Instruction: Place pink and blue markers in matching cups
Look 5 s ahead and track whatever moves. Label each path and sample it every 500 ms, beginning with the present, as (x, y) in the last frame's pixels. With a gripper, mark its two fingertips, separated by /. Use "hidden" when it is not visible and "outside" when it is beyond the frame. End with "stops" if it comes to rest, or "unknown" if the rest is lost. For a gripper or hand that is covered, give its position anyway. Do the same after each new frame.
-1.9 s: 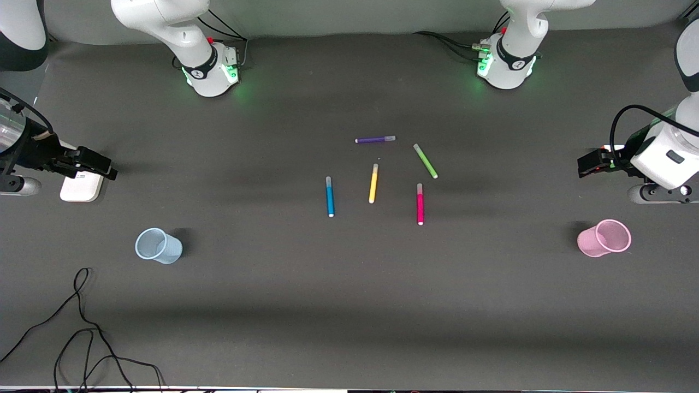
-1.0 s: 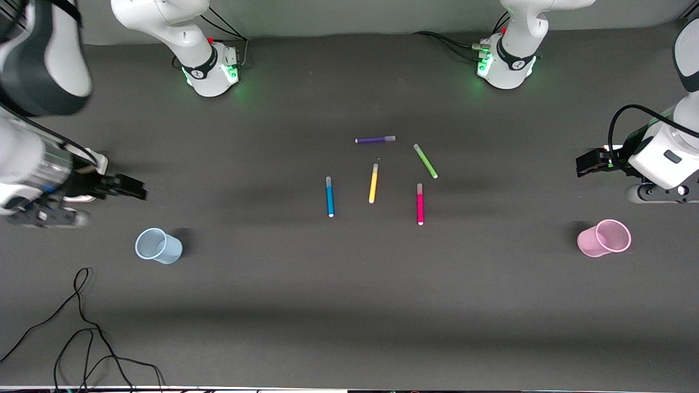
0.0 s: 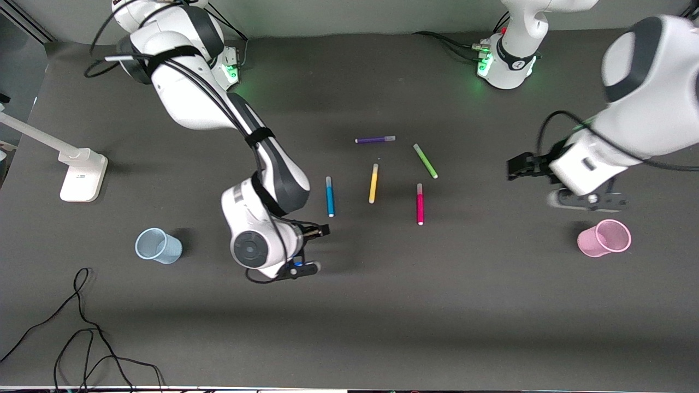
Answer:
blue marker: (330, 196) (330, 196) hidden hidden hidden (238, 242) (154, 265) (108, 275) (123, 264) (131, 257) (137, 255)
robot's left gripper: (512, 176)/(551, 179) (438, 201)/(470, 202) (415, 218)/(443, 218) (408, 218)/(434, 219) (409, 213)/(434, 215) (414, 208)/(432, 210) (422, 208)/(424, 208) (419, 208)/(426, 208) (410, 207)/(435, 209) stops
robot's right gripper: (292, 235)/(321, 230) (310, 221)/(337, 217) (320, 210)/(343, 206) (323, 205)/(328, 205) (305, 220)/(311, 220) (235, 251)/(242, 252) (118, 278)/(125, 281) (108, 275)/(113, 278) (132, 260)/(138, 263) (124, 260)/(130, 262) (122, 261)/(127, 263)

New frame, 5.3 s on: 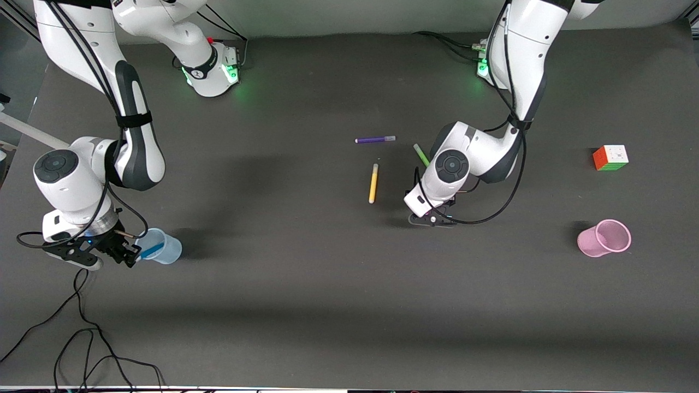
pink marker: hidden hidden hidden hidden hidden (649, 234) (644, 240) (636, 239) (628, 238) (620, 237) (617, 232)
robot's left gripper: (414, 204)/(434, 205) (416, 203)/(434, 204) (422, 204)/(427, 204) (452, 201)/(458, 201) (577, 199)/(585, 202) (648, 228)/(655, 233) (645, 234)/(650, 239) (613, 222)/(618, 227) (607, 238)/(611, 244) (611, 236)/(614, 242) (599, 229)/(602, 235)
robot's right gripper: (121, 261)/(131, 265) (108, 254)/(138, 265) (93, 235)/(126, 246) (72, 211)/(108, 219) (66, 204)/(102, 212) (70, 201)/(106, 207) (71, 198)/(105, 202) (80, 189)/(117, 191) (75, 187)/(112, 189) stops

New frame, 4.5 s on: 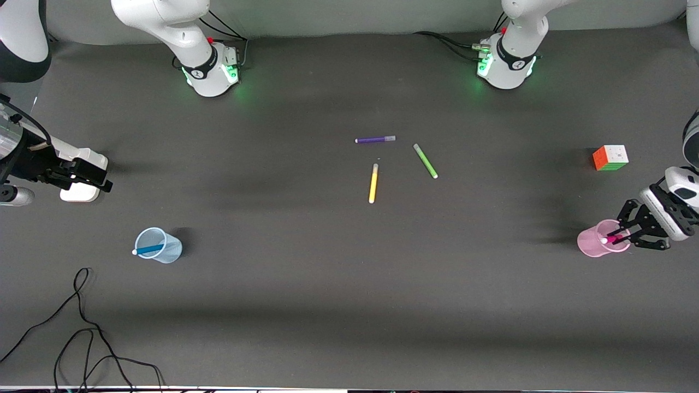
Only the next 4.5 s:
pink marker: (619, 237) (617, 232) (615, 227) (602, 233) (592, 238) stops
robot's left gripper: (610, 236)/(613, 242) (600, 229)/(603, 234) (606, 225)/(610, 231) (609, 221)/(622, 241) (622, 220)/(645, 252) (632, 209)/(664, 241) (604, 195)/(642, 215) (569, 174)/(610, 182) (560, 154)/(602, 153) (559, 155)/(602, 154)
robot's right gripper: (73, 187)/(110, 189) (72, 188)/(108, 190) (69, 188)/(106, 190) (64, 191)/(102, 192) (60, 192)/(99, 193) (60, 193)/(99, 193) (54, 194)/(94, 193) stops

